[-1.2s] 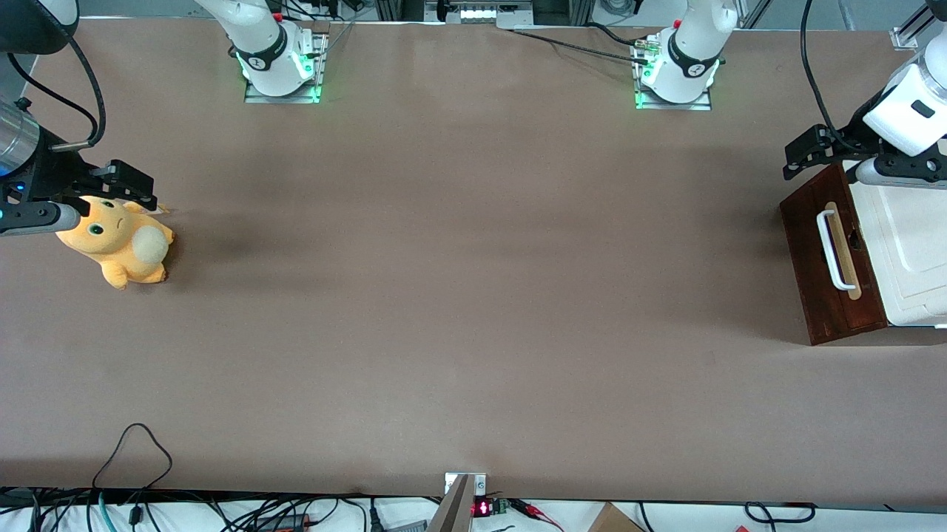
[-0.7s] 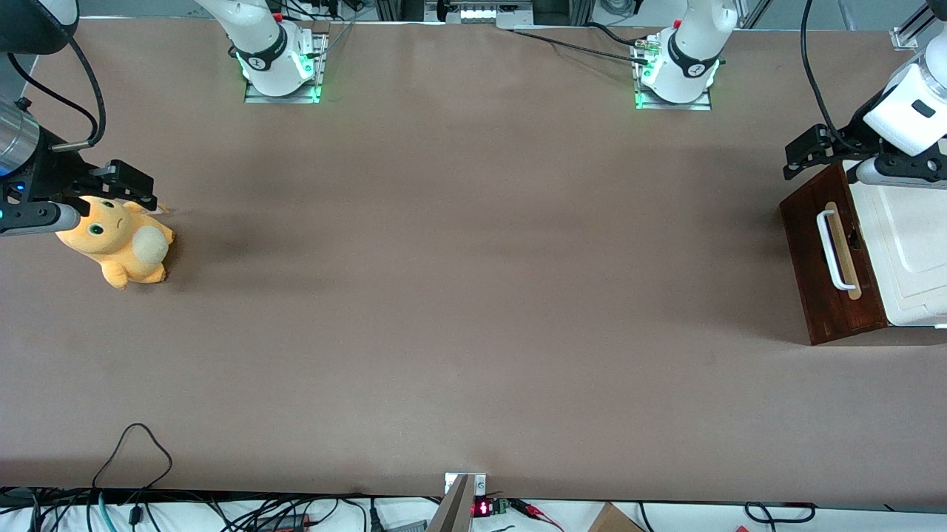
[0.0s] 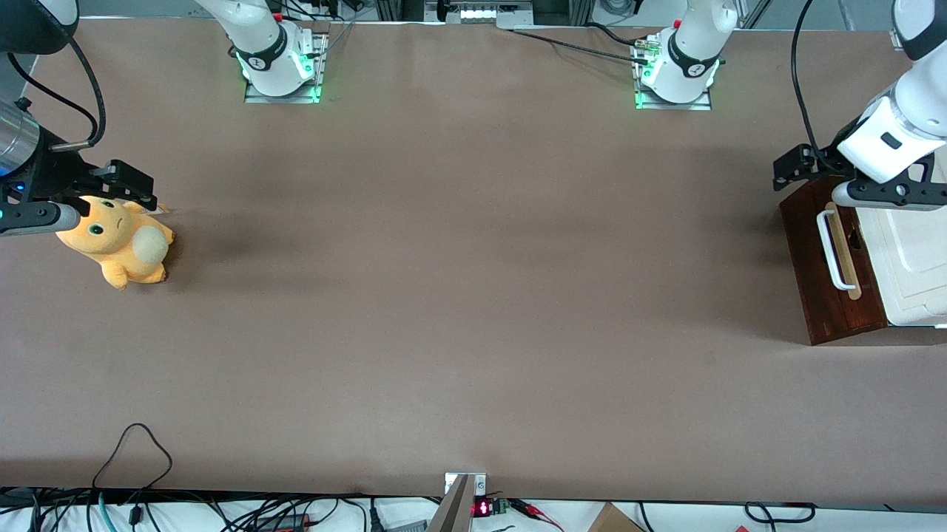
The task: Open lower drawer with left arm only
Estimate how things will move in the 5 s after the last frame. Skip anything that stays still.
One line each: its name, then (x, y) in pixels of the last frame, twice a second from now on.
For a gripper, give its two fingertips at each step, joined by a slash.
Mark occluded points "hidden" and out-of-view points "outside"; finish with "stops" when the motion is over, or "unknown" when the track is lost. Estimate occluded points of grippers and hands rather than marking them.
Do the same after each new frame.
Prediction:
wooden drawer with white handle: (883, 250) (883, 250) (883, 250) (883, 250) (883, 250) (883, 250) (883, 250) (883, 250) (883, 250) (877, 250) (856, 251)
gripper: (777, 187)/(835, 190) (799, 204)/(862, 199) (800, 209)/(851, 201) (796, 221)/(836, 212) (817, 241)/(853, 232) (829, 249)/(864, 240) (823, 254)/(856, 247) (834, 254)/(857, 249) (840, 254)/(849, 251) (840, 255)/(847, 253) (811, 258)/(817, 256)

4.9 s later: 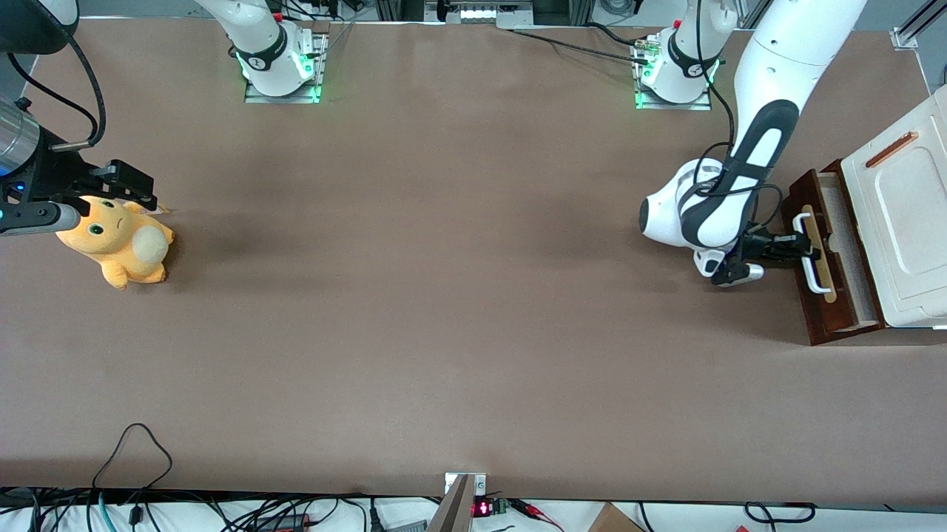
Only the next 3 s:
wooden drawer with white handle: (860, 251) (839, 253) (824, 254) (817, 254) stops
gripper: (816, 258)/(822, 256) (793, 260)/(799, 258) (777, 261)/(784, 260) (759, 265)/(775, 263) (739, 251)/(788, 249) (763, 200)/(826, 203) (790, 179)/(851, 187)

